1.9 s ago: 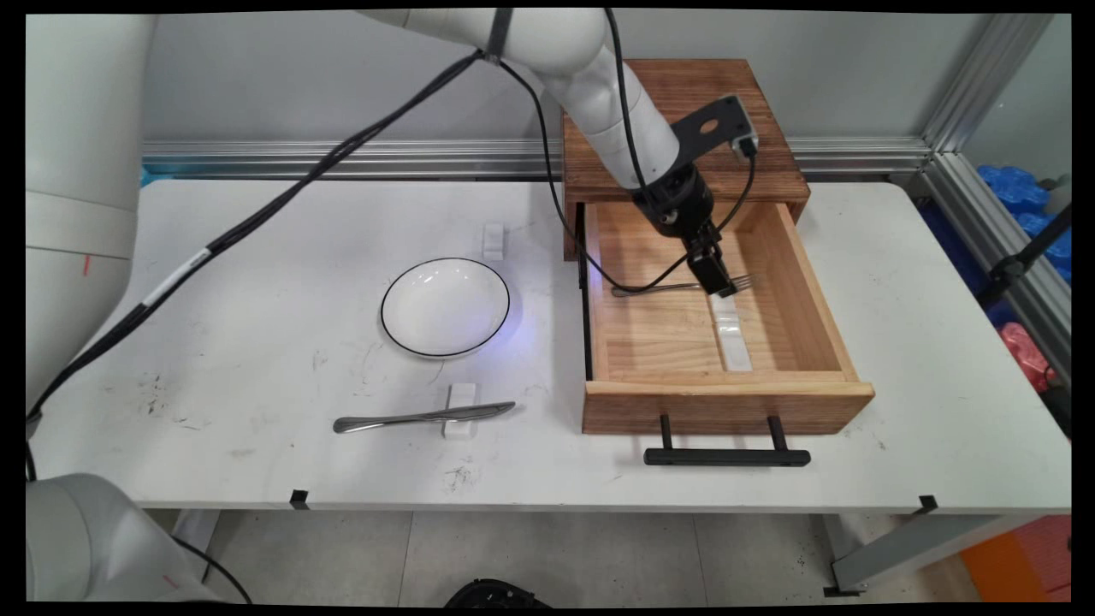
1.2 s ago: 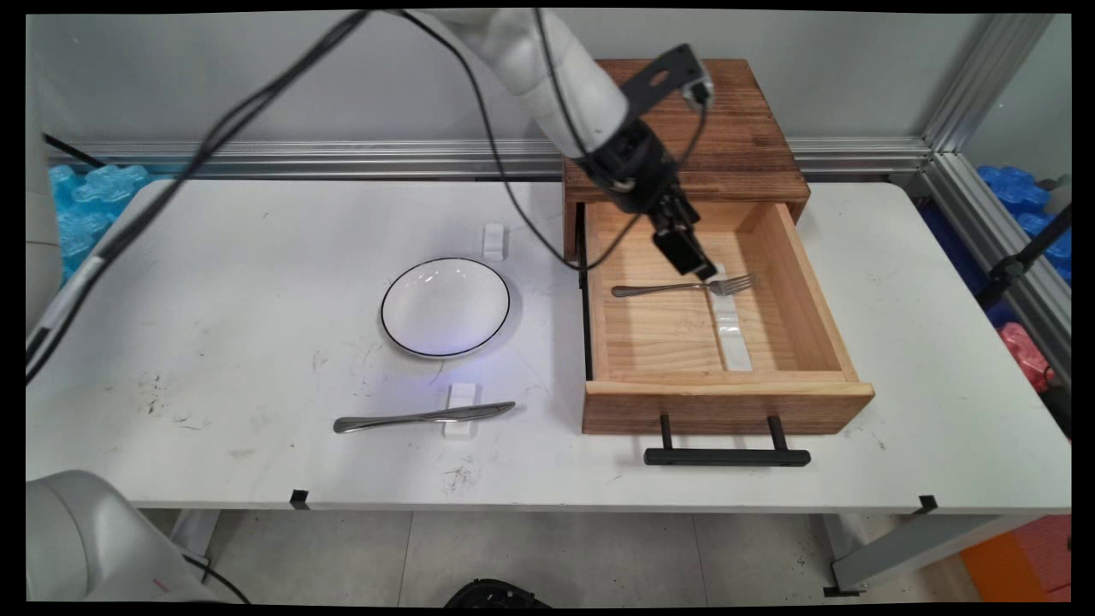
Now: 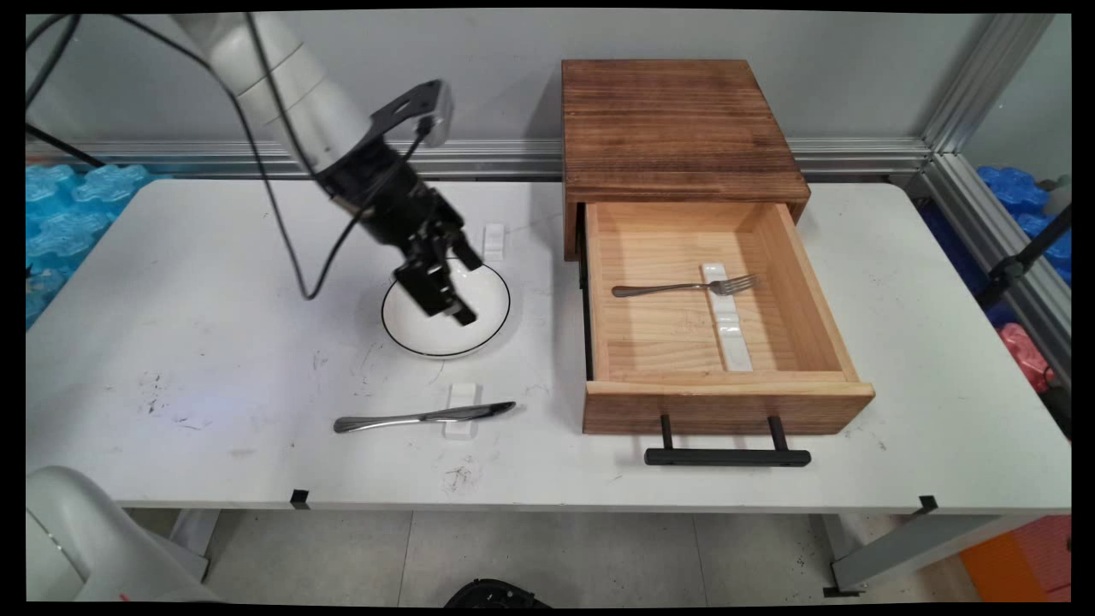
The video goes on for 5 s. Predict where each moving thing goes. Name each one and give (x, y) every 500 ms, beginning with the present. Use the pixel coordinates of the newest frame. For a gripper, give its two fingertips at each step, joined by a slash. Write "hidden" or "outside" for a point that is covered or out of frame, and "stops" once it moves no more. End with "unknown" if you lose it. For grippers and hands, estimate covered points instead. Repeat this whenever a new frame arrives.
black robot gripper: (472, 320)/(477, 265) (436, 354)/(444, 295) (400, 389)/(412, 325) (397, 410)/(403, 345) (396, 422)/(402, 357) (398, 427)/(408, 360) (401, 432)/(410, 365) (404, 437)/(413, 370) (406, 438)/(414, 372) (408, 440)/(415, 376) (412, 433)/(417, 390)

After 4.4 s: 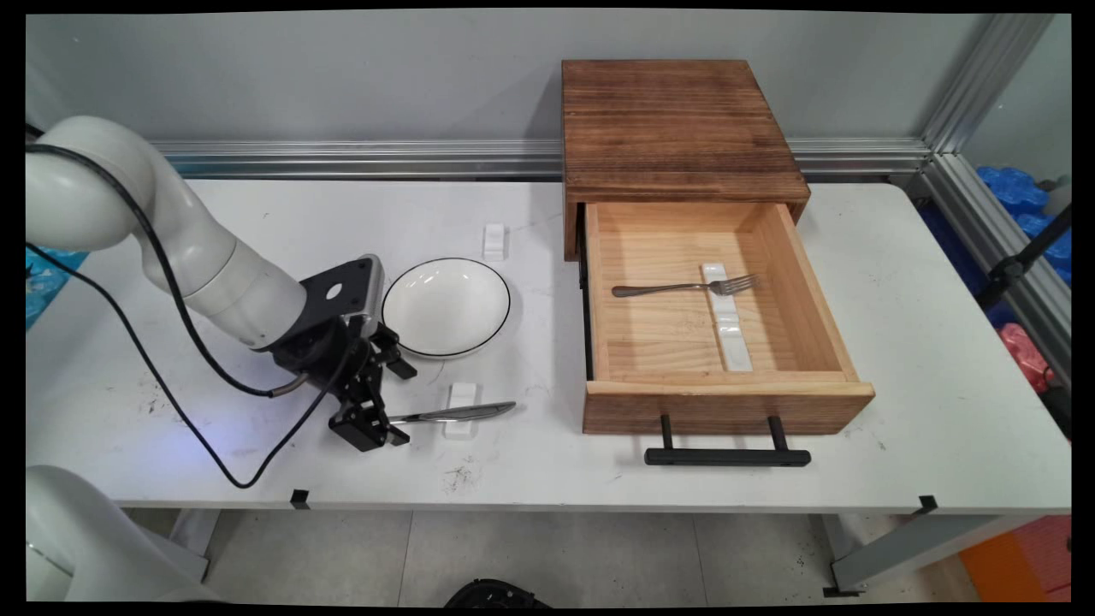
silver table knife: (424, 416) (424, 415) (424, 414) (423, 410) (426, 396) (435, 368) (451, 333) (487, 293) (537, 256) (600, 246) (666, 243)
black robot gripper: (407, 440)/(414, 375) (411, 437)/(417, 384) (414, 419)/(416, 409) (414, 416)/(416, 407) (416, 402)/(418, 392) (424, 374)/(426, 364) (442, 340)/(443, 330) (476, 299)/(477, 289) (525, 263)/(526, 253) (586, 254)/(586, 244) (650, 252)/(648, 241)

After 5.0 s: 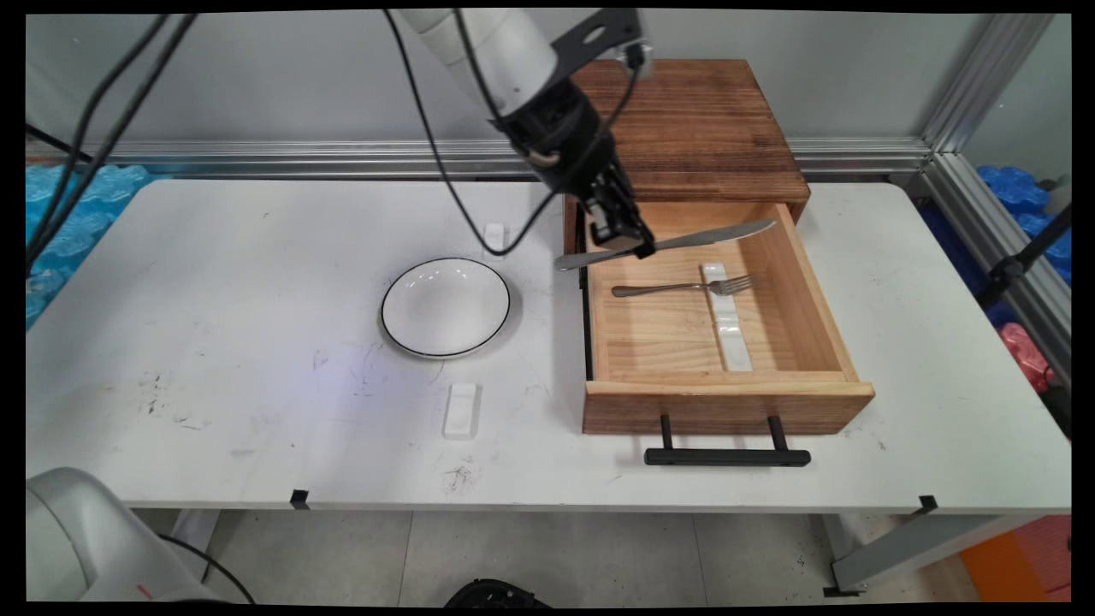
silver table knife: (666, 243) (708, 259) (724, 287) (727, 308) (722, 322) (718, 332) (716, 338) (714, 343) stops
black robot gripper: (650, 252)/(648, 241) (694, 267)/(692, 257) (710, 296)/(708, 286) (716, 317)/(715, 307) (713, 329)/(712, 319) (710, 339)/(708, 328) (707, 345)/(706, 335) (705, 350)/(704, 340) stops

